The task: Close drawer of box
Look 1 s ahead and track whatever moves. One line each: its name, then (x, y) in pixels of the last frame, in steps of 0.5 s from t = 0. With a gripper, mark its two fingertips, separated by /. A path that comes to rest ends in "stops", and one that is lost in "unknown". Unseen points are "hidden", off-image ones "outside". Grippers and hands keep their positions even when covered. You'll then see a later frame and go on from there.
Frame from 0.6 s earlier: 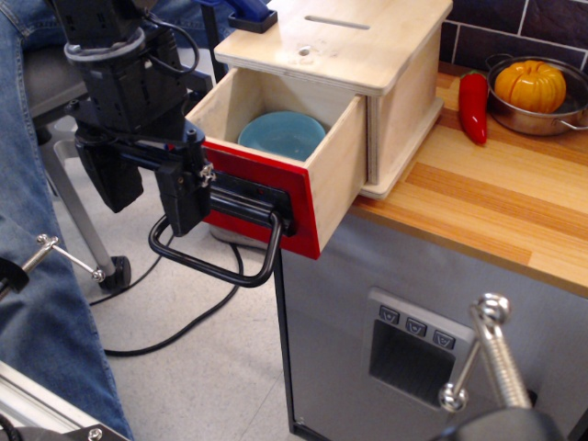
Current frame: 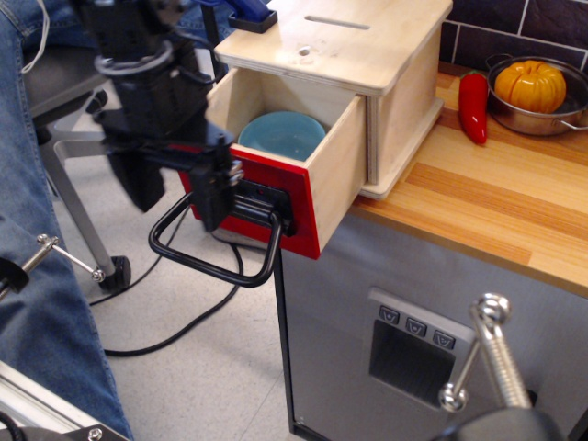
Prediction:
red-fronted wooden drawer: (268, 167) (280, 152) (316, 105)
teal bowl: (281, 142) (294, 129) hidden
black robot gripper: (150, 204)/(216, 226) (187, 161)/(253, 179) (226, 109)/(291, 123)

